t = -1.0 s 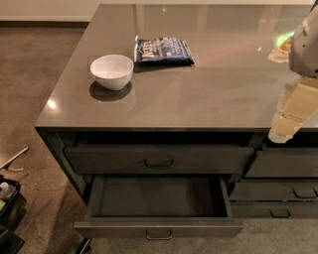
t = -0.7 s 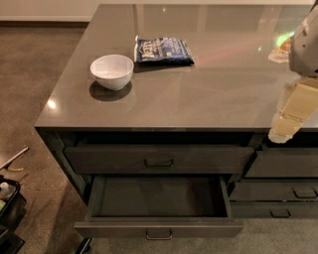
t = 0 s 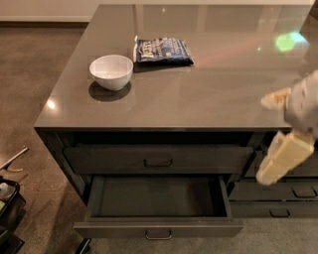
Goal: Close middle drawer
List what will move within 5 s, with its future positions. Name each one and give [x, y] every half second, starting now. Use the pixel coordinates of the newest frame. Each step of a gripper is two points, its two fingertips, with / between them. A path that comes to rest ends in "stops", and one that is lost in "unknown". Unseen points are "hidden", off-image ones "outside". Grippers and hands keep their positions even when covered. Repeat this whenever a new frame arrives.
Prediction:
dark gray drawer with metal handle: [158, 206] [158, 206] [158, 206] [158, 206] [158, 206] [158, 206] [158, 206] [158, 206] [160, 204] [159, 197] [159, 190]
robot gripper: [263, 181]/[263, 101] [244, 215]/[256, 147] [236, 234]/[249, 175] [234, 243]/[249, 187] [229, 249]/[247, 205] [220, 244]/[232, 220] [221, 235]/[223, 229] [218, 232]/[219, 228] [215, 229]/[216, 226] [212, 224]/[213, 220] [209, 216]/[210, 212]

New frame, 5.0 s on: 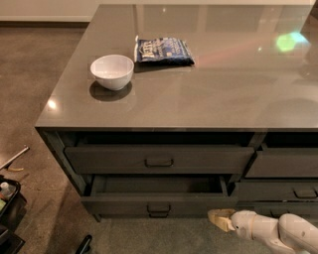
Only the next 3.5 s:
dark gray drawer with metal handle: [159, 190] [159, 184] [158, 180] stops
robot gripper: [209, 216]/[210, 212] [202, 203]/[203, 200] [197, 196]/[198, 192] [194, 194]/[195, 191] [197, 199]/[198, 195] [203, 207]/[204, 203] [209, 215]/[210, 211] [204, 219]/[213, 209]

